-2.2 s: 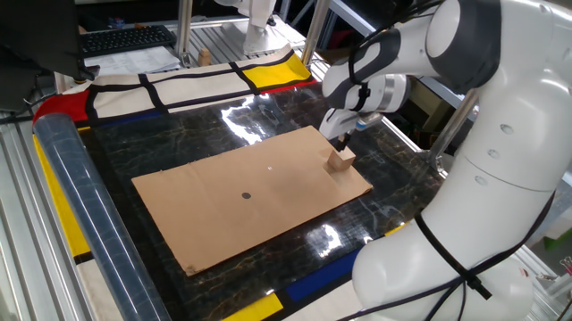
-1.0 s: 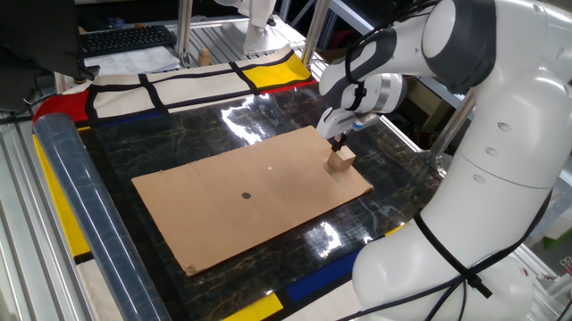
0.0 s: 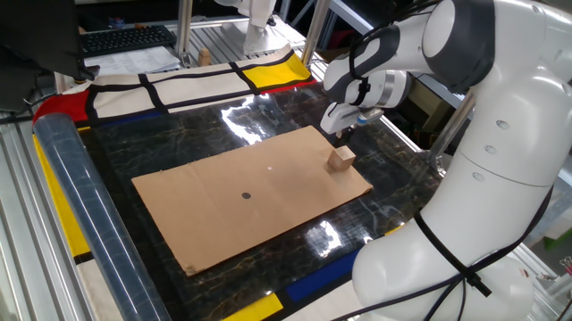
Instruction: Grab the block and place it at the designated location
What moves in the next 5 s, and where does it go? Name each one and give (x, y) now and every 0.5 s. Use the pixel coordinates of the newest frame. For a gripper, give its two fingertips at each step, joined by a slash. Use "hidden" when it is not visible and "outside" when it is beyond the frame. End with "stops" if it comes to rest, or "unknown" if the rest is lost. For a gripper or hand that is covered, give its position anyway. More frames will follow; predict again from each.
robot gripper: (335, 148)/(344, 144) (332, 149)/(348, 143) (328, 150)/(351, 141) (327, 151)/(350, 142) (326, 152)/(349, 143) (326, 151)/(349, 142) (326, 153)/(349, 144) stops

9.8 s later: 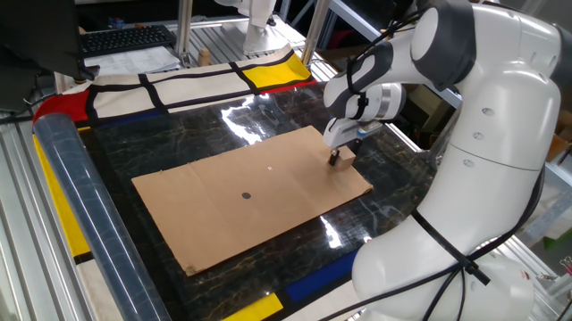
wooden block: (341, 159) (343, 158) (343, 158) (343, 149) (338, 146) (331, 142) (327, 139) stops
robot gripper: (332, 165)/(355, 155) (336, 163)/(351, 156) (336, 163)/(351, 156) (335, 154)/(350, 146) (330, 151)/(345, 142) (323, 147)/(339, 138) (319, 144)/(335, 136) (319, 145)/(335, 136) (319, 146)/(336, 136) stops

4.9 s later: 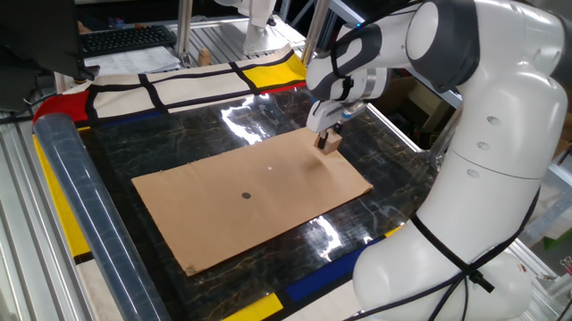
wooden block: (328, 142) (316, 150) (306, 160) (292, 173) (287, 179) (278, 180) (267, 181) (260, 182) (259, 182) stops
robot gripper: (321, 148)/(337, 138) (308, 156)/(326, 145) (297, 165)/(316, 154) (284, 179)/(303, 167) (278, 185)/(298, 172) (268, 185)/(289, 173) (256, 186)/(278, 174) (249, 188)/(271, 175) (248, 188)/(269, 176) stops

